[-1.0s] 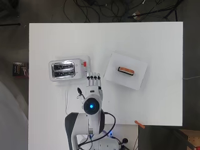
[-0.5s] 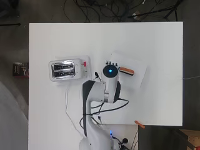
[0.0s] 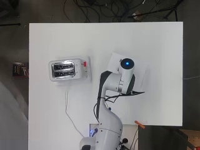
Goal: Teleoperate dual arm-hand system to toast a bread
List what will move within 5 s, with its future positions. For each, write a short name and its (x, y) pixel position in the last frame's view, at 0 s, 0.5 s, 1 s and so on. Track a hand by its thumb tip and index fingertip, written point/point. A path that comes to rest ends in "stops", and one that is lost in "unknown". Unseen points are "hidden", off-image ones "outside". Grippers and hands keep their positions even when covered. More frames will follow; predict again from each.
slice of bread: hidden hidden hidden (127, 70) (89, 69) (59, 68) (55, 67) (53, 68) (56, 69) (63, 67) (64, 67)
black bread holder: (126, 71) hidden hidden (122, 68) stops
five-fingered robot hand: (118, 70)/(121, 60) (121, 71)/(123, 63) (123, 72)/(125, 66) (126, 73)/(128, 68) (90, 72)/(92, 65) (61, 71)/(61, 62) (57, 71)/(56, 62) (55, 71)/(53, 62) (58, 72)/(55, 63) (59, 72)/(57, 57) (72, 65)/(79, 50)

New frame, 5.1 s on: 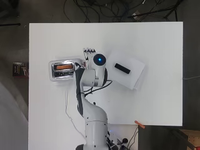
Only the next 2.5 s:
five-fingered robot hand: (76, 63)/(84, 49) (72, 69)/(76, 53) (85, 61)/(93, 51) (84, 61)/(94, 52) (85, 63)/(94, 57) (83, 63)/(91, 53)

